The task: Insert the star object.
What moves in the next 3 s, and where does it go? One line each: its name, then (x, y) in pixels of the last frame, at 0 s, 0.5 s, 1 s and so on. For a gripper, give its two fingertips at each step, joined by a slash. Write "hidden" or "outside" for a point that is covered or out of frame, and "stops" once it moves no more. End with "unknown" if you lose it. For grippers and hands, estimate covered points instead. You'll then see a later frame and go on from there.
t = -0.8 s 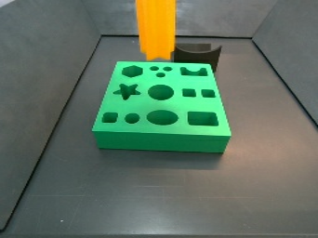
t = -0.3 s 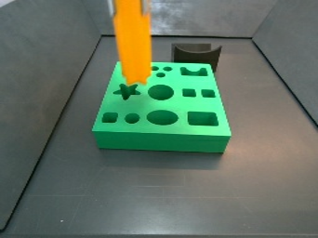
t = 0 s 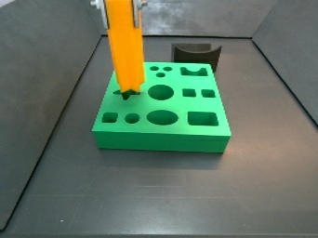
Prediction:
orange star-shaped peg: (126, 41) (122, 48) (120, 52) (121, 53) (118, 57) (117, 71) (117, 80)
green block with shaped holes: (162, 107) (162, 107) (162, 107) (162, 107) (160, 106) (156, 110) (153, 112)
gripper: (134, 26)/(109, 27) (127, 35)/(104, 35) (125, 39)/(104, 37) (123, 41)/(106, 35) (120, 45)/(105, 38) (118, 60)/(105, 53) (118, 71)/(105, 64)

